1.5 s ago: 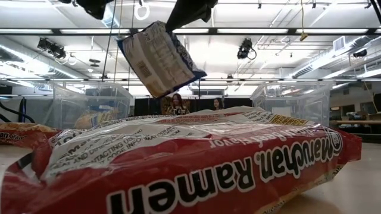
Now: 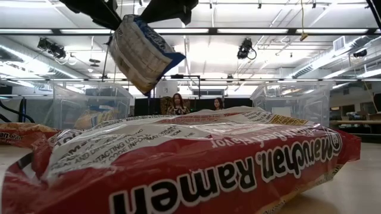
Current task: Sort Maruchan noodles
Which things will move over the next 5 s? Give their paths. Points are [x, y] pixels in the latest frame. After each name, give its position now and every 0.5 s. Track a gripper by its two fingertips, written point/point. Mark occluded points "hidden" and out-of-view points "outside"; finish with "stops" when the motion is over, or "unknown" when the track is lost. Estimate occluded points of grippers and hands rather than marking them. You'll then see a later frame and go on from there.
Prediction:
blue ramen packet: [143, 53] [137, 53] [130, 56] hidden hidden hidden hidden [109, 131] [93, 86] [90, 51] [95, 47]
robot's left gripper: [129, 33]/[117, 24] [127, 18]/[113, 3] [88, 7]/outside [86, 17]/[72, 8] [88, 14]/[73, 2] [88, 13]/[72, 2] [90, 12]/[74, 0] [91, 11]/outside [84, 9]/outside [100, 17]/[86, 11] [106, 33]/[100, 32]
robot's right gripper: [141, 18]/[141, 19] [141, 20]/[141, 20] [133, 26]/[133, 27] [123, 15]/[123, 15] [110, 35]/[111, 36] [139, 139]/[140, 129] [138, 149]/[140, 139] [132, 138]/[133, 137] [113, 70]/[114, 70] [110, 38]/[110, 39] [106, 26]/[106, 27]

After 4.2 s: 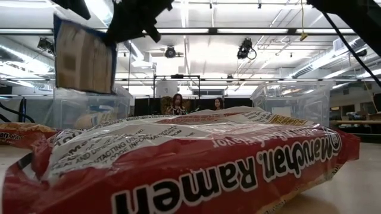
blue ramen packet: [85, 56] [93, 48] [96, 46] [107, 53] [104, 54] [94, 59] [93, 75] [94, 102] [88, 111] [88, 116] [84, 117]
robot's left gripper: [89, 19]/[68, 8] [105, 22]/[95, 20] [109, 35]/[104, 33] [113, 37]/[111, 37] [113, 36]/[113, 36] [102, 44]/[102, 44] [103, 59]/[103, 59] [106, 86]/[106, 86] [102, 99]/[102, 99] [100, 101]/[100, 101] [99, 99]/[101, 98]
robot's right gripper: [105, 42]/[106, 42] [108, 32]/[108, 32] [109, 29]/[109, 29] [117, 36]/[117, 36] [116, 36]/[118, 38] [132, 26]/[137, 30] [144, 16]/[149, 21] [125, 18]/[132, 25] [134, 35]/[142, 42] [155, 22]/[162, 28] [163, 21]/[169, 26]

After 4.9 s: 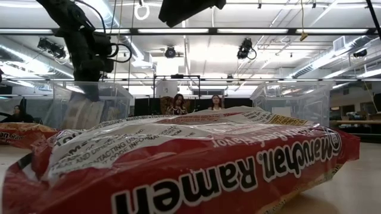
robot's left gripper: [97, 102]/[98, 101] [106, 91]/[109, 89] [105, 106]/[108, 105] [105, 85]/[108, 83] [126, 43]/[125, 34] [116, 34]/[110, 22] [87, 26]/[67, 8] [71, 3]/outside outside outside outside
robot's right gripper: [163, 21]/[170, 26] [168, 31]/[174, 34] [176, 35]/[181, 38] [183, 32]/[187, 34] [172, 28]/[176, 30] [177, 53]/[179, 53] [174, 99]/[178, 97] [172, 118]/[177, 114] [166, 135]/[174, 132] [165, 141]/[172, 138] [162, 136]/[167, 135]

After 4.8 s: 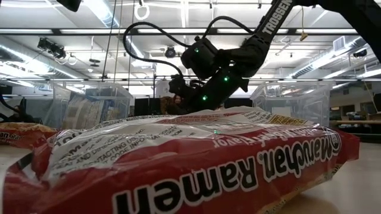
orange ramen packet: hidden hidden [160, 92] [168, 64] [186, 40] [205, 38] [224, 43] [243, 48] [256, 52] [266, 56] [272, 58]
robot's left gripper: outside outside outside outside outside outside [133, 16]/[133, 8] outside outside stops
robot's right gripper: [162, 138]/[168, 137] [166, 136]/[166, 136] [159, 98]/[159, 98] [175, 30]/[175, 30] [190, 9]/[190, 9] [223, 9]/[223, 9] [249, 30]/[250, 30] [248, 24]/[249, 24] [258, 26]/[258, 26] [270, 30]/[270, 30] [274, 37]/[274, 37]

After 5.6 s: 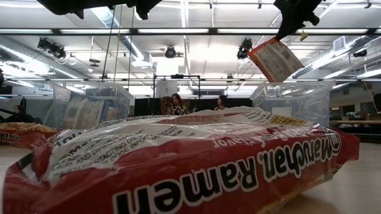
orange ramen packet: [276, 61] [278, 70] [278, 82] [276, 101] [277, 112] [278, 114] stops
robot's left gripper: outside outside outside outside outside outside outside outside [137, 23]/[133, 11] [138, 27]/[137, 18] [138, 24]/[137, 16]
robot's right gripper: [277, 39]/[277, 39] [279, 48]/[279, 48] [279, 61]/[279, 61] [278, 78]/[278, 78] [282, 94]/[282, 94] [283, 98]/[283, 98] [285, 97]/[285, 97] [287, 100]/[287, 100] [289, 104]/[289, 104] [287, 104]/[287, 104] [281, 96]/[281, 96]

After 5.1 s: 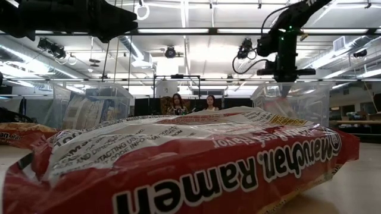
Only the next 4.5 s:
orange ramen packet: [279, 117] [279, 118] [279, 117] [279, 117] [280, 118] [281, 118] [282, 118] [286, 117] [286, 118] [282, 118]

